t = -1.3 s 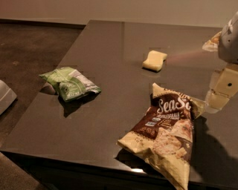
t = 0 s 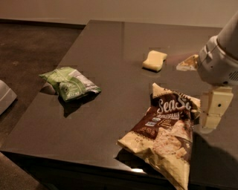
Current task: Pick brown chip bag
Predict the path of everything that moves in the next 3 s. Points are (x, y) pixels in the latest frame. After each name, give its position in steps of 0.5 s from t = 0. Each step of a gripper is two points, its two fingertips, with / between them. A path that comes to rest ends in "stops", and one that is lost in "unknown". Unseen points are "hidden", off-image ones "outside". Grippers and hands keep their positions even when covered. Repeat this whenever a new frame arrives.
brown chip bag: (167, 132) (167, 132) (166, 132) (166, 131) (167, 125) (167, 113) (166, 102)
robot gripper: (177, 68)/(205, 131) (164, 77)/(193, 137) (158, 86)/(187, 139) (158, 95)/(183, 135) (165, 102)/(177, 121) (170, 99)/(174, 104) (173, 87)/(177, 92)

